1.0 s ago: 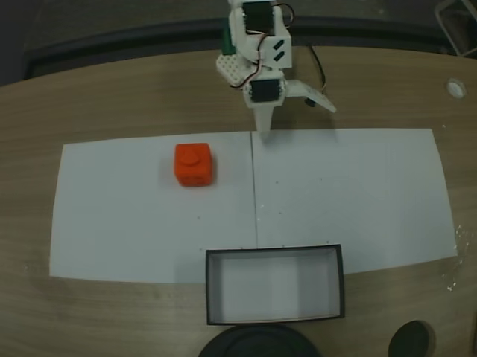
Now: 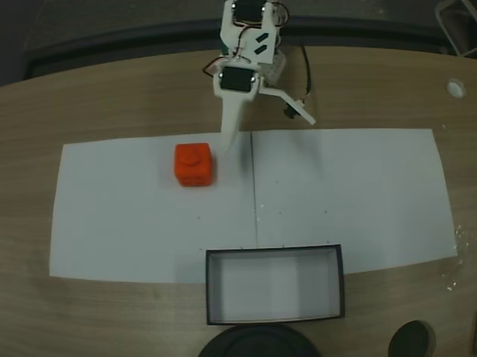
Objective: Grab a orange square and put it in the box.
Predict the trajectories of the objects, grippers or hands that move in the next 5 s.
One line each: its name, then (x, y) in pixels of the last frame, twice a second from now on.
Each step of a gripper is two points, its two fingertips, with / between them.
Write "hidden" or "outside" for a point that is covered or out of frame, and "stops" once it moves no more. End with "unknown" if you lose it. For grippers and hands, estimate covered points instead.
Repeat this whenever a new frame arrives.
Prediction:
orange block: (193, 164) (193, 164) (193, 164) (192, 167) (208, 168) (312, 177) (296, 248) (274, 289) (275, 295) stops
gripper: (226, 151)/(232, 151) (190, 123)/(216, 119) (192, 166)/(218, 132) (184, 179)/(210, 145) (195, 187)/(204, 170) (349, 172)/(338, 166) (307, 282)/(303, 264) (281, 286)/(279, 246) (339, 130)/(338, 129) (273, 1)/(273, 1) (270, 32)/(270, 32)

